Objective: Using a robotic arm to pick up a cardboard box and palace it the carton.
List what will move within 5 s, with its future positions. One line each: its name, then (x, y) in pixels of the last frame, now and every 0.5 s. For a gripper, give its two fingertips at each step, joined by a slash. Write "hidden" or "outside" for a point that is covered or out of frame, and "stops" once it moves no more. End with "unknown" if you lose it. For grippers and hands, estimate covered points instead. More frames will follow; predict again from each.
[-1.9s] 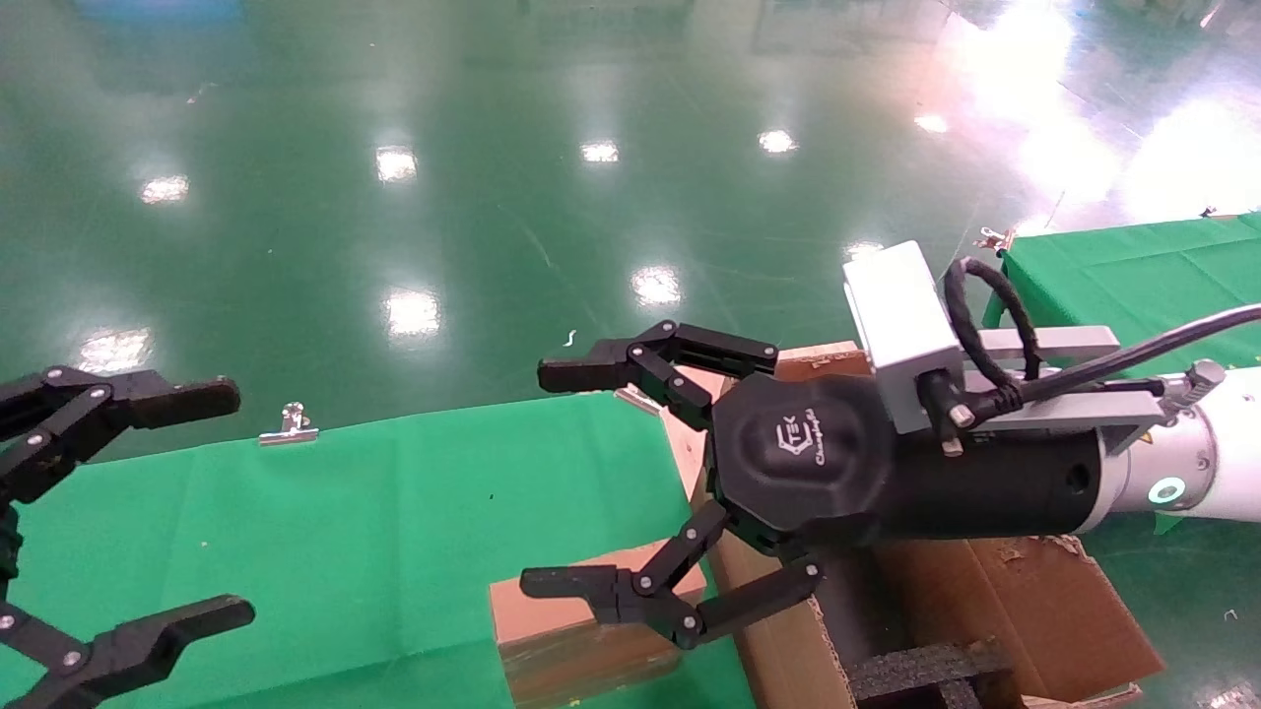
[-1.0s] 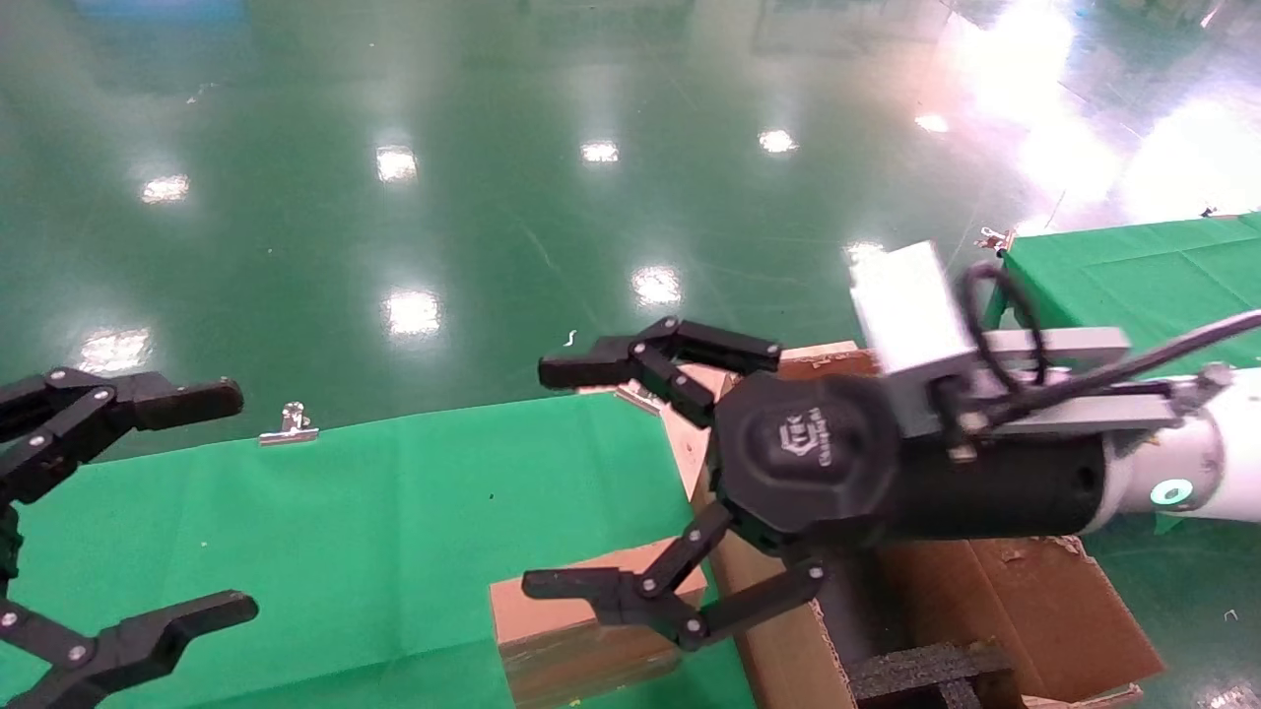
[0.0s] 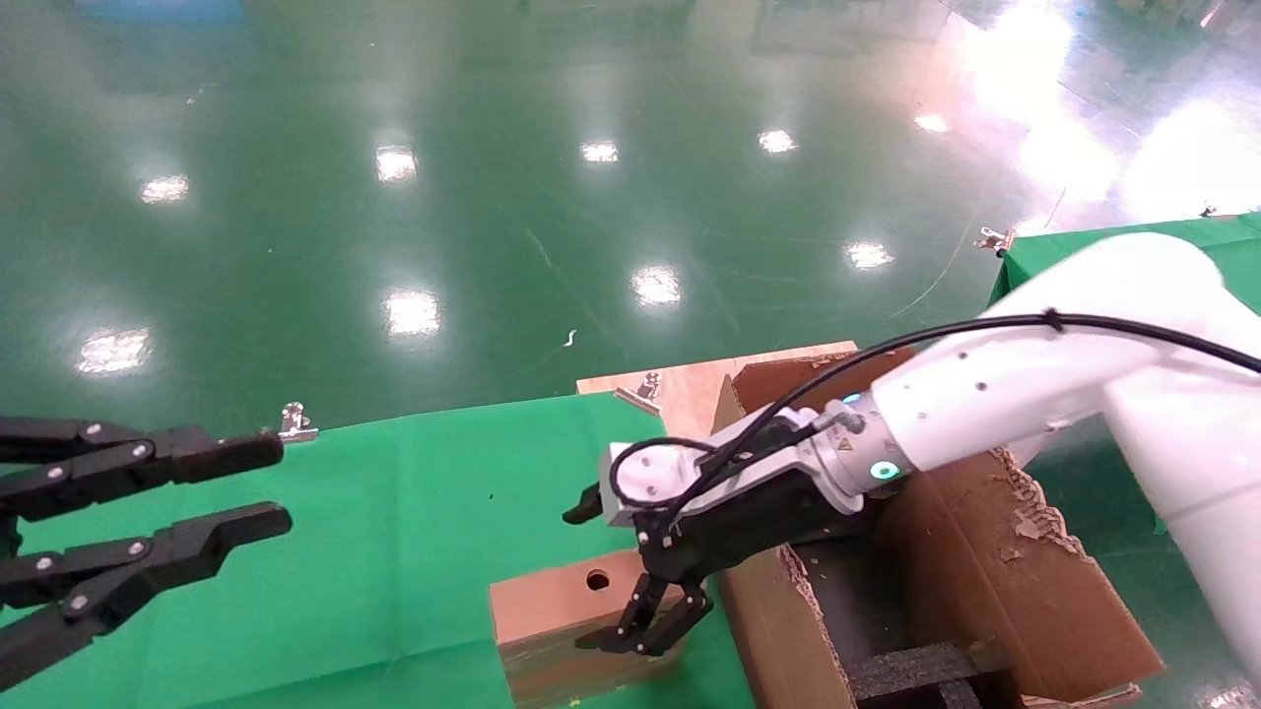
small brown cardboard box: (595, 622) (595, 622) (595, 622) (595, 622) (589, 513) (618, 391) (706, 326) (807, 374) (907, 422) (980, 466) (1011, 492)
robot's left gripper: (125, 567)/(121, 489) (131, 536)/(130, 515) (130, 545)/(128, 507) (116, 588)/(111, 474) (86, 636)/(82, 448) (74, 652)/(71, 441) stops
robot's right gripper: (594, 637)/(581, 538) (622, 639)/(596, 548) (619, 637)/(595, 553) (610, 627)/(594, 568) (599, 559)/(593, 532) (629, 353)/(625, 330) (813, 290)/(813, 268) (989, 387)/(991, 367) (1002, 432)/(1004, 413) (1001, 447)/(1008, 432) (1016, 467)/(1029, 460)

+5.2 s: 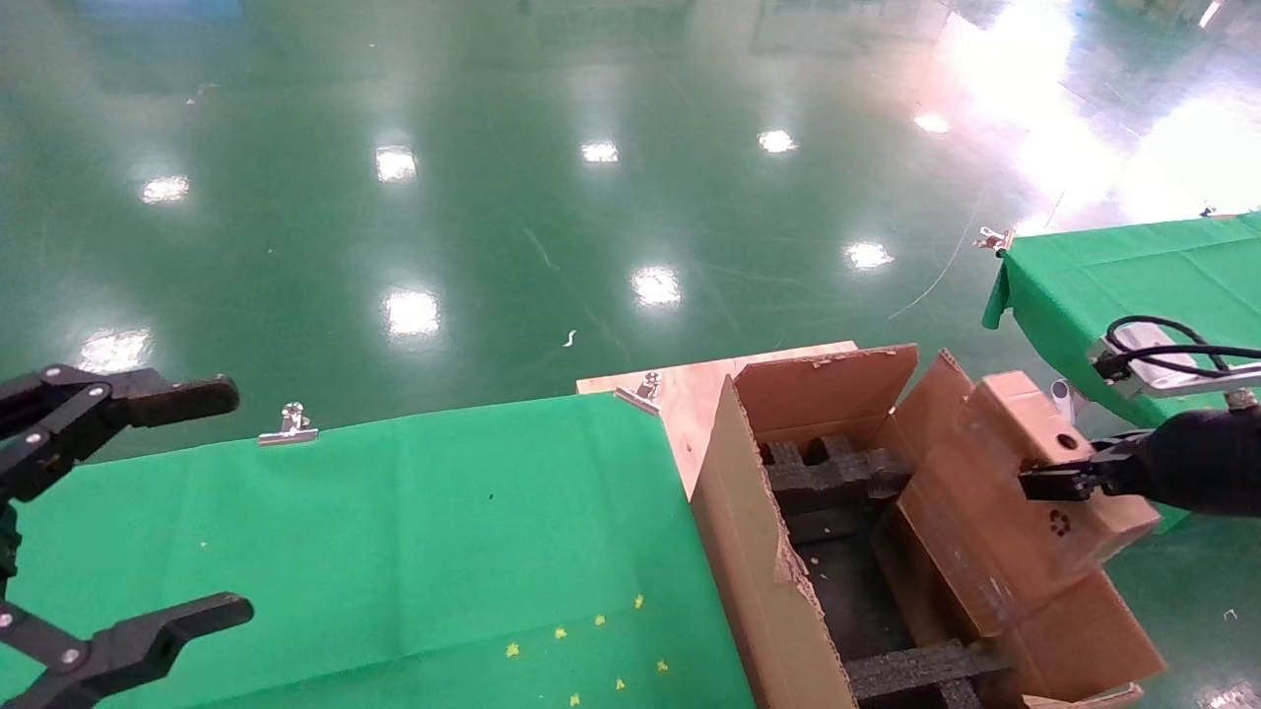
small brown cardboard box: (1023, 500) (1007, 506) (978, 506) (965, 512) (956, 540) (951, 560) (948, 574) (941, 572) (926, 573) (918, 581) (918, 581)
robot's right gripper: (1027, 465)/(1041, 459) (1009, 467)/(1022, 462) (979, 470)/(990, 467) (967, 479)/(978, 475) (954, 514)/(964, 511) (942, 547)/(952, 544) (932, 567)/(941, 564) (929, 563)/(946, 558) (923, 530)/(962, 518) (855, 375)/(913, 349) (802, 231)/(870, 196)

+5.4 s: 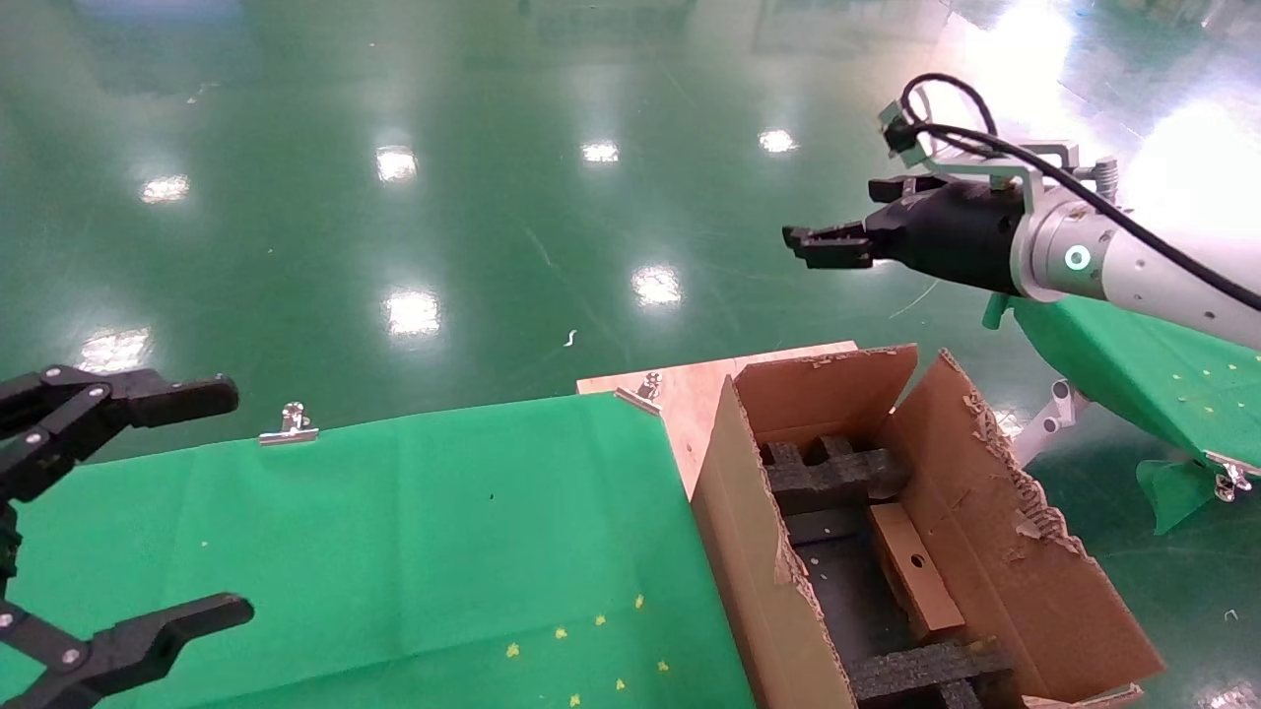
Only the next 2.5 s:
robot's right gripper: (788, 234)/(855, 200) (723, 313)/(781, 274) (638, 396)/(686, 341) (560, 472)/(594, 382) (540, 551)/(551, 390) (545, 566)/(553, 390)

